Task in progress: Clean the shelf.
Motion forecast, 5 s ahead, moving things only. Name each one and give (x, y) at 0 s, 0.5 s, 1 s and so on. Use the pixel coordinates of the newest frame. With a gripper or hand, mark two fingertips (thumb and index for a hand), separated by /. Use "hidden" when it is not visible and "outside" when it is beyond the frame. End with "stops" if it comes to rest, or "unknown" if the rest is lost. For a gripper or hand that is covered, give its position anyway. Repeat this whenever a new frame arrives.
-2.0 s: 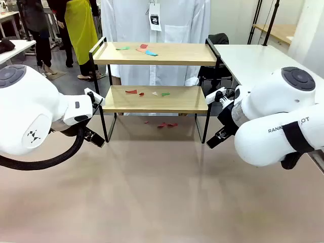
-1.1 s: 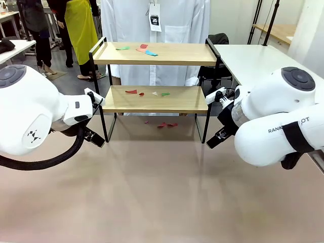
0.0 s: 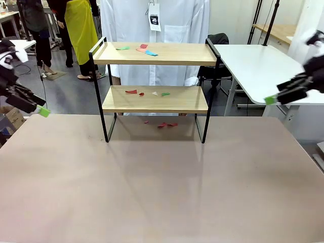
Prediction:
hand on the left: (123, 105)/(121, 114) (123, 105)/(121, 114) (123, 105)/(121, 114) (123, 105)/(121, 114) (123, 105)/(121, 114) (123, 105)/(121, 114) (124, 105)/(122, 114) (124, 105)/(122, 114) (109, 95)/(109, 105) (91, 82)/(93, 92) (73, 68)/(76, 80)
robot's left gripper: (49, 115)/(45, 104) (43, 114)/(43, 103) (42, 114)/(42, 103) (38, 108)/(38, 98) (33, 100)/(37, 88) (29, 98)/(34, 86) stops
robot's right gripper: (276, 89)/(264, 100) (295, 98)/(291, 109) (295, 96)/(289, 107) (315, 87)/(310, 99) (316, 82)/(314, 94) (323, 79)/(323, 90) stops

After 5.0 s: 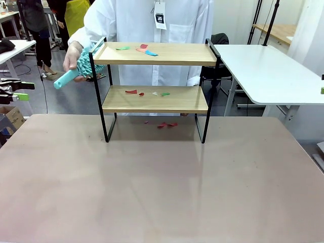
turquoise microfiber duster: (84, 66) (85, 66) (85, 65) (84, 64) (83, 63) (81, 63) (80, 63) stops
hand on the left: (73, 68)/(76, 80) (75, 70)/(78, 81) (74, 69)/(78, 80) (73, 68)/(77, 79) (72, 69)/(76, 80) (70, 69)/(74, 80) (68, 68)/(73, 79) stops
robot's left gripper: (29, 99)/(35, 87) (29, 99)/(35, 87) (29, 99)/(35, 87) (35, 76)/(33, 66) (60, 62)/(47, 53) (71, 60)/(51, 51) (70, 60)/(51, 52) (75, 64)/(54, 58) (64, 66)/(41, 61) (64, 76)/(41, 72) (68, 86)/(46, 82)

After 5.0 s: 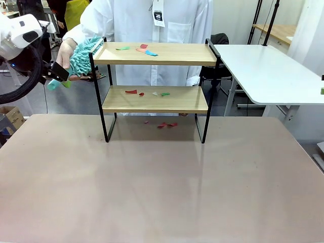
turquoise microfiber duster: (78, 62) (77, 62) (79, 64) (77, 63) (77, 64) (76, 72) (65, 104) (54, 136) (47, 155) stops
hand on the left: (66, 68)/(71, 79) (65, 68)/(71, 79) (67, 69)/(71, 80) (59, 66)/(68, 81) (84, 80)/(90, 95) (123, 104)/(120, 113) stops
hand on the right: (182, 106)/(182, 115) (182, 106)/(182, 115) (181, 106)/(182, 115) (181, 106)/(181, 115) (181, 106)/(181, 115) (180, 106)/(181, 115) (180, 106)/(181, 115) (180, 106)/(181, 115) (180, 106)/(181, 115) (180, 106)/(180, 114) (170, 84)/(171, 90)
robot's left gripper: (68, 86)/(46, 82) (62, 84)/(58, 83) (63, 85)/(56, 84) (59, 84)/(55, 83) (59, 84)/(56, 84) (58, 86)/(55, 85) outside outside outside stops

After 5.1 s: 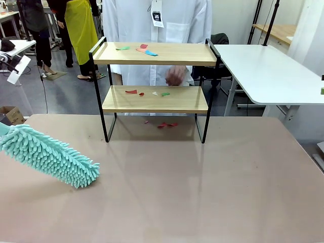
turquoise microfiber duster: (46, 154) (46, 154) (46, 154) (48, 155) (62, 150) (112, 127) (148, 109) (157, 101) (166, 93) (178, 91) (182, 95)
hand on the left: (124, 105)/(121, 114) (126, 103)/(123, 112) (129, 102)/(127, 112) (131, 102)/(129, 112) (130, 102)/(127, 112) (126, 103)/(123, 113) (122, 105)/(120, 114) outside outside outside outside
hand on the right: (167, 79)/(169, 84) (158, 86)/(161, 90) (158, 86)/(161, 90) (158, 86)/(160, 90) (158, 86)/(160, 90) (161, 82)/(162, 84) (172, 70)/(168, 65) (175, 87)/(173, 88) (178, 103)/(178, 110) (179, 106)/(179, 115) (180, 106)/(180, 115)
robot's left gripper: outside outside outside outside outside (49, 122)/(49, 120) (94, 121)/(92, 119) (104, 119)/(102, 118) (136, 112)/(133, 111) (160, 112)/(157, 112) (166, 118)/(162, 118)

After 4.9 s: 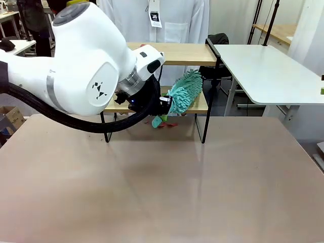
turquoise microfiber duster: (182, 95) (182, 95) (154, 95) (122, 94) (102, 94) (99, 91) (117, 89) (144, 103) (108, 135) (71, 160) (42, 160)
large red paper scrap: hidden hidden hidden hidden (94, 120) (93, 129) stops
green paper scrap: (166, 94) (166, 94) hidden hidden hidden (99, 140) stops
robot's left gripper: (166, 118)/(162, 118) (166, 119)/(162, 119) (148, 120)/(144, 120) (108, 120)/(104, 120) (88, 117)/(83, 116) (90, 117)/(85, 116) (102, 112)/(98, 112) (106, 123)/(103, 122) (59, 146)/(58, 144) outside outside

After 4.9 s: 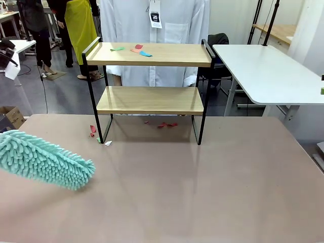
turquoise microfiber duster: (42, 159) (42, 160) (43, 161) (43, 161) (43, 161) (43, 161) (43, 161) (51, 159) (92, 148) (134, 147) (145, 148)
hand on the left: (123, 105)/(121, 114) (123, 105)/(121, 114) (123, 105)/(121, 114) (123, 104)/(121, 113) (123, 103)/(121, 113) (125, 102)/(122, 112) (128, 102)/(126, 111) (129, 102)/(126, 112) (126, 102)/(123, 111) (122, 102)/(120, 112) (121, 103)/(119, 113)
hand on the right: (179, 106)/(180, 115) (179, 106)/(180, 115) (179, 106)/(180, 115) (158, 107)/(158, 116) (137, 109)/(136, 118) (132, 112)/(131, 121) (132, 112)/(131, 122) (132, 112)/(131, 122) (132, 112)/(131, 122) (132, 112)/(131, 122) (136, 106)/(135, 115)
robot's left gripper: outside outside outside outside outside outside outside outside (9, 140)/(9, 137) (82, 156)/(80, 154) (103, 160)/(100, 159)

